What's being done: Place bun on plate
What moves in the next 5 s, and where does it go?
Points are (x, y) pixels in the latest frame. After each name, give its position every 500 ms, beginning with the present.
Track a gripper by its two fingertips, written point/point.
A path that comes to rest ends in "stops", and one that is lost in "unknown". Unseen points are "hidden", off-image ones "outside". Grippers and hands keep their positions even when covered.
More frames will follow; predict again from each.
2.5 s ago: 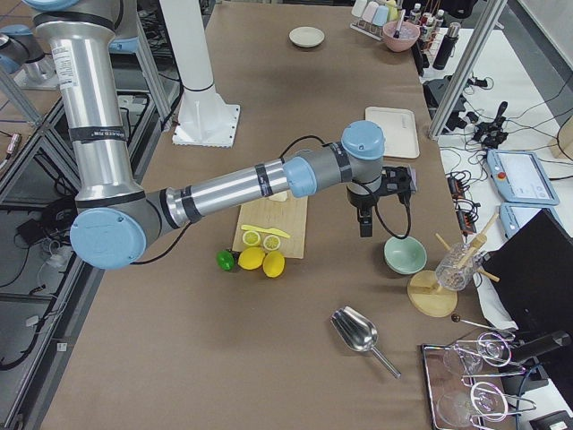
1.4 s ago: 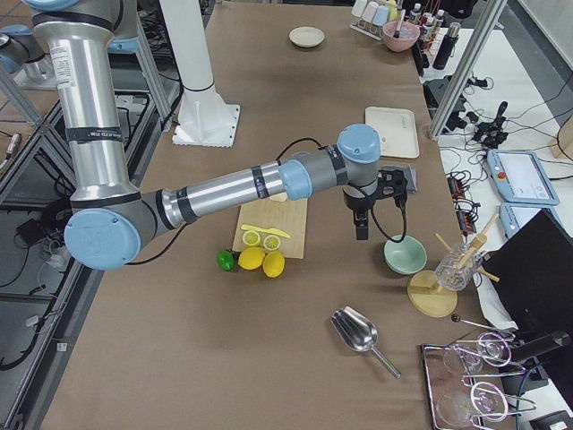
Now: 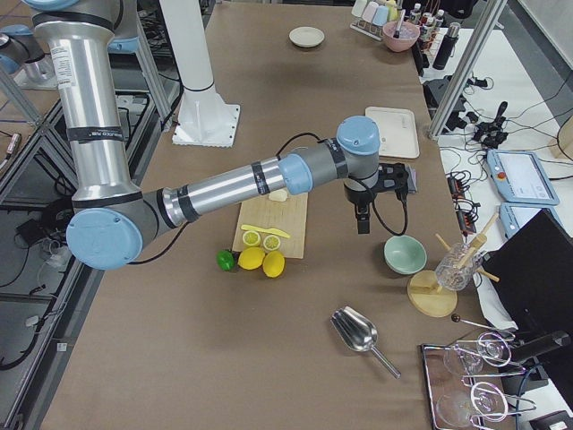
round cream plate: (306, 37) (306, 37) (306, 37) (306, 37) (306, 37) (307, 37) (309, 38) (313, 39) (335, 37) (352, 40) (356, 61)
robot's left gripper: outside outside/(328, 4) (324, 14)/(319, 19) (319, 21)/(313, 25) (317, 28)/(311, 31) (316, 31)/(310, 34) (314, 34)/(312, 36) (318, 32)/(318, 32) (338, 26)/(338, 26) (354, 30)/(353, 30) (355, 50)/(355, 50)
robot's right gripper: (362, 203)/(364, 231) (365, 203)/(369, 230) (365, 198)/(369, 225) (362, 193)/(368, 219) (362, 192)/(368, 218) (361, 194)/(366, 220) (362, 194)/(367, 221) (362, 192)/(367, 219) (360, 190)/(365, 216) stops

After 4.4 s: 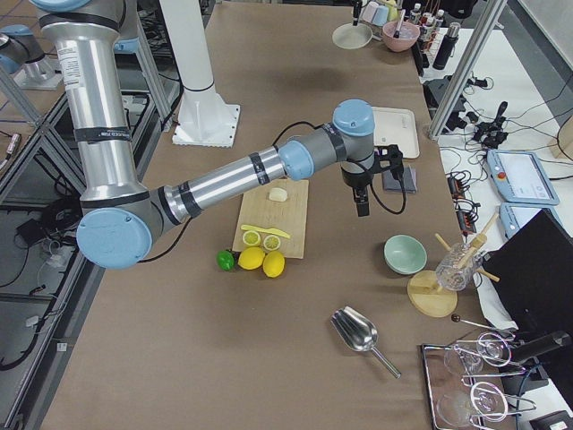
round cream plate: (352, 36) (355, 57) (346, 79) (328, 100) (311, 122) (312, 125) stops
robot's left gripper: (352, 27)/(352, 27) (356, 45)/(356, 45) (347, 74)/(347, 74) (327, 103)/(327, 104) (309, 114)/(309, 114) (311, 111)/(311, 111) (317, 97)/(315, 100) (337, 66)/(336, 68) (348, 49)/(346, 52) (351, 43)/(350, 46) (354, 37)/(353, 41)
robot's right gripper: (358, 188)/(362, 214) (359, 186)/(364, 212) (367, 187)/(372, 212) (367, 185)/(373, 211) (368, 186)/(374, 212) (366, 186)/(373, 211) (369, 178)/(376, 203) (366, 171)/(371, 195) (359, 169)/(361, 193) (344, 165)/(345, 187) (316, 173)/(315, 194)

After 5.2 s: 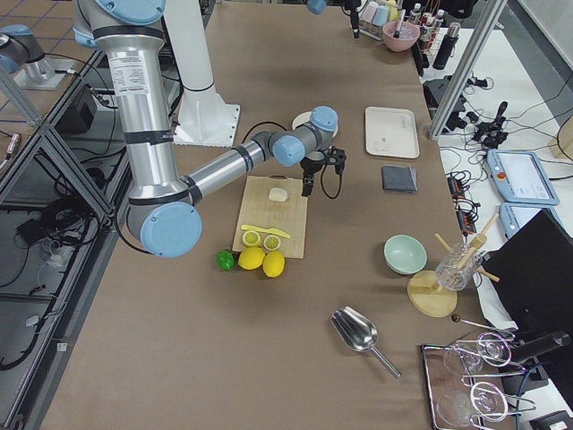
small pale bun: (278, 194) (279, 193) (279, 192) (279, 191) (297, 169) (304, 152) (311, 137) (317, 122) (318, 125) (315, 123) (312, 118)
robot's right gripper: (306, 176)/(305, 195) (287, 183)/(286, 201) (280, 185)/(279, 202) (280, 187)/(280, 194) (296, 170)/(296, 172) (318, 132)/(318, 134) (324, 123)/(325, 125) (320, 118)/(320, 120) (315, 111)/(319, 123) (313, 101)/(318, 118) (328, 110)/(331, 128)

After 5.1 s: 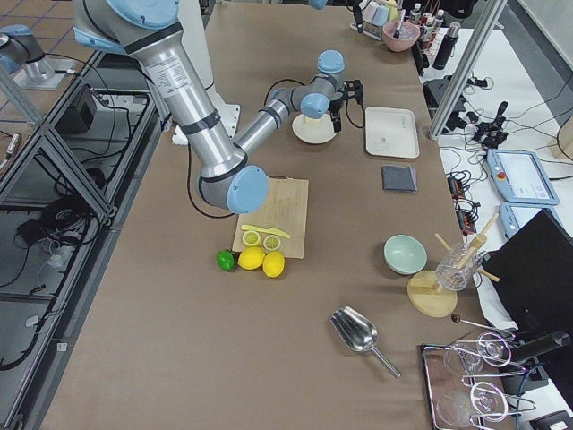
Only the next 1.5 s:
robot's left gripper: (356, 30)/(358, 34) (371, 4)/(371, 11) outside outside
robot's right gripper: (333, 113)/(336, 131) (360, 128)/(368, 149) (386, 155)/(398, 177) (390, 190)/(403, 214)

